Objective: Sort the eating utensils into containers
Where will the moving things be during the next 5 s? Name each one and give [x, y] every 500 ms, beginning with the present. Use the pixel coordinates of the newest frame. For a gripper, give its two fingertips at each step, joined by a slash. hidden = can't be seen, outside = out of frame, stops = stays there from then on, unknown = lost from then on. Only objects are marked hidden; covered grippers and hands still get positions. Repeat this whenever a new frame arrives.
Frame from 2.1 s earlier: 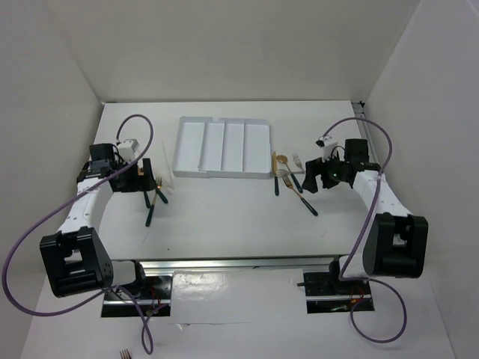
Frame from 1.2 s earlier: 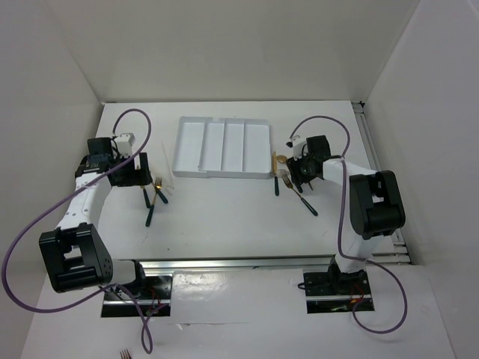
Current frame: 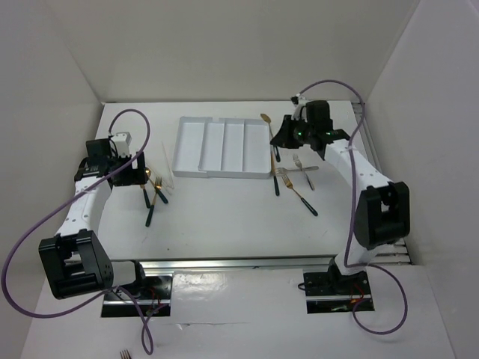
gold spoon with green handle: [271, 136] [257, 143] [255, 148] stops
gold spoon with green handle: [156, 186] [156, 186] [156, 186] [156, 186] [156, 186] [156, 186] [156, 186] [155, 181] [164, 160] [211, 126] [252, 135]
gold fork with green handle: [153, 202] [153, 202] [153, 202] [153, 202] [153, 202] [153, 202] [153, 202] [150, 199] [146, 194] stops
gold knife with green handle: [144, 186] [144, 186] [144, 186] [144, 186] [144, 186] [144, 186] [144, 186] [140, 185] [133, 183] stops
robot's left gripper: [123, 179]/[146, 177] [121, 180]/[145, 178] [122, 180]/[145, 178] [141, 192]/[152, 192] [158, 194]/[169, 191] [159, 194]/[167, 191] [156, 197]/[165, 195] [161, 192]/[161, 192] [150, 169]/[150, 169] [214, 144]/[214, 144] [250, 150]/[250, 150]
robot's right gripper: [272, 142]/[274, 142] [254, 146]/[255, 146] [252, 147]/[263, 149] [267, 143]/[280, 140] [271, 146]/[284, 144] [278, 144]/[291, 143] [277, 147]/[289, 146] [278, 147]/[289, 146] [281, 152]/[291, 150] [284, 155]/[302, 152] [294, 150]/[314, 149]

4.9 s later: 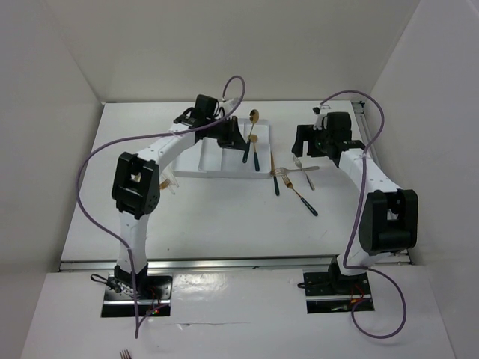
gold spoon with green handle: [251, 135] [257, 137] [255, 144] stops
robot's left gripper: [247, 149]/[247, 149] [256, 150]/[257, 150] [243, 154]/[254, 154] [210, 114]/[224, 114] [189, 123]/[205, 123] [183, 129]/[199, 129] [185, 134]/[201, 134] stops
robot's right gripper: [293, 150]/[313, 149] [297, 150]/[316, 151] [299, 168]/[313, 164] [303, 199]/[309, 192] [300, 211]/[305, 205] [298, 206]/[303, 200] [299, 204]/[305, 198] [301, 205]/[307, 199] [303, 202]/[309, 195] [302, 198]/[309, 189] [304, 194]/[310, 188]

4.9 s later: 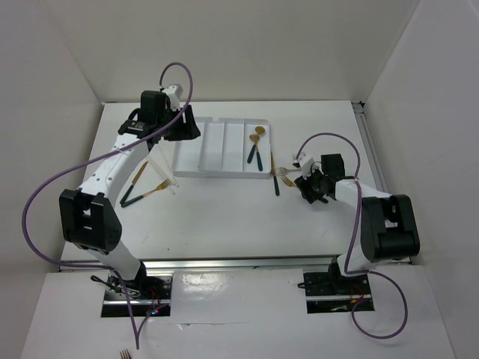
gold fork with green handle: [305, 190] [304, 186] [289, 173] [250, 137] [236, 142] [232, 149] stops
gold fork with green handle: [146, 194] [146, 194] [146, 194] [146, 194] [146, 194] [146, 194] [146, 194] [146, 194] [143, 191] [146, 190] [164, 155]
robot's left gripper: [184, 134]/[200, 133] [182, 133]/[197, 132] [177, 149]/[192, 148] [147, 144]/[168, 141] [132, 149]/[153, 144] [131, 158]/[153, 154] [144, 190]/[158, 195] [145, 191]/[155, 200] [140, 192]/[146, 197] [143, 193]/[143, 193] [161, 161]/[161, 161]
robot's right gripper: [303, 196]/[312, 188] [303, 187]/[303, 187] [290, 176]/[290, 176] [247, 136]/[247, 136] [235, 143]/[235, 143] [230, 142]/[236, 146] [239, 134]/[247, 136] [255, 130]/[263, 129] [260, 132]/[267, 132] [267, 129]/[272, 129] [272, 139]/[281, 138]

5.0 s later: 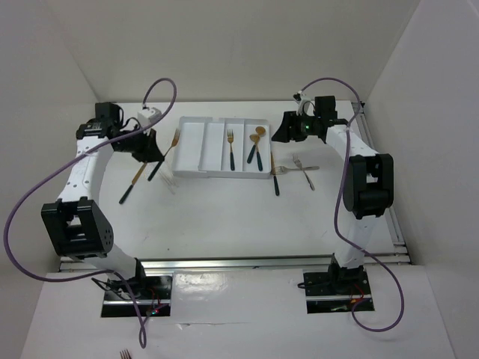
gold fork with green handle: [165, 155] [234, 123] [239, 128] [236, 138] [230, 144] stops
silver fork: [296, 170] [296, 170] [296, 170] [296, 170] [296, 170] [296, 170] [296, 170] [296, 169] [292, 164] [271, 144] [227, 131]
silver fork: [303, 171] [303, 171] [303, 171] [303, 171] [303, 171] [303, 171] [304, 170] [303, 169] [302, 166] [304, 159] hidden
robot's left gripper: [165, 157]/[165, 157] [235, 125]/[235, 125] [239, 131]/[239, 131] [237, 140]/[237, 140] [227, 138]/[238, 138] [209, 111]/[221, 114] [186, 119]/[199, 120] [181, 123]/[195, 123] [183, 134]/[195, 134] [174, 133]/[187, 132] [144, 133]/[164, 129]
robot's right gripper: [272, 139]/[282, 138] [287, 139]/[304, 138] [295, 141]/[313, 143] [303, 149]/[320, 150] [306, 163]/[319, 156] [299, 167]/[308, 154] [285, 176]/[292, 162] [286, 165]/[286, 165] [289, 158]/[289, 158] [272, 135]/[272, 135] [220, 125]/[220, 125]

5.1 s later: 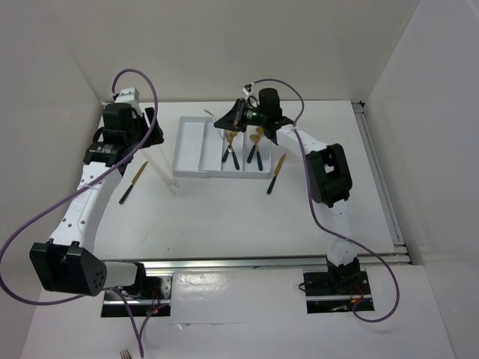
silver fork: [219, 129] [208, 139] [213, 148] stops
silver fork: hidden [305, 157] [305, 157] [305, 157] hidden [305, 157] [305, 157] [305, 157] [306, 158] [276, 135] [225, 121]
robot's left gripper: [141, 135]/[161, 131] [130, 140]/[151, 136] [128, 144]/[150, 140] [128, 151]/[150, 147] [134, 157]/[155, 153] [139, 158]/[161, 154] [139, 154]/[160, 151] [139, 155]/[161, 153] [140, 154]/[161, 151] [131, 155]/[156, 152] [124, 158]/[150, 154]
robot's right gripper: [215, 125]/[215, 125] [205, 134]/[205, 134] [213, 142]/[213, 142] [206, 139]/[214, 139] [234, 123]/[247, 116] [302, 142]/[313, 138] [299, 155]/[310, 150] [303, 157]/[312, 153] [306, 158]/[306, 158] [274, 134]/[274, 134] [223, 121]/[223, 121]

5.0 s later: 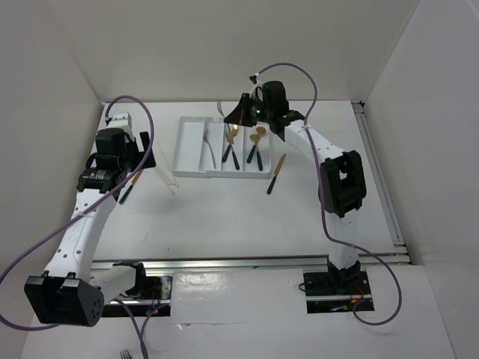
silver fork: [225, 120] [211, 139] [210, 146] [217, 148] stops
gold knife with green handle: [133, 183] [133, 183] [133, 183] [133, 183] [133, 183] [133, 183] [134, 183] [134, 183] [138, 171] [152, 155] [197, 135]
robot's left gripper: [124, 158]/[150, 154] [121, 160]/[148, 157] [118, 162]/[145, 158] [115, 168]/[142, 166] [128, 192]/[145, 194] [124, 188]/[137, 191] [123, 189]/[133, 191] [127, 190]/[132, 191] [131, 188]/[131, 188] [148, 156]/[148, 156] [195, 144]/[195, 144]
robot's right gripper: [225, 121]/[225, 121] [212, 141]/[212, 141] [209, 145]/[209, 145] [207, 143]/[214, 147] [244, 113]/[252, 111] [278, 132]/[286, 130] [285, 131]/[293, 129] [287, 132]/[294, 130] [288, 133]/[295, 131] [288, 141]/[295, 140] [289, 148]/[296, 146]

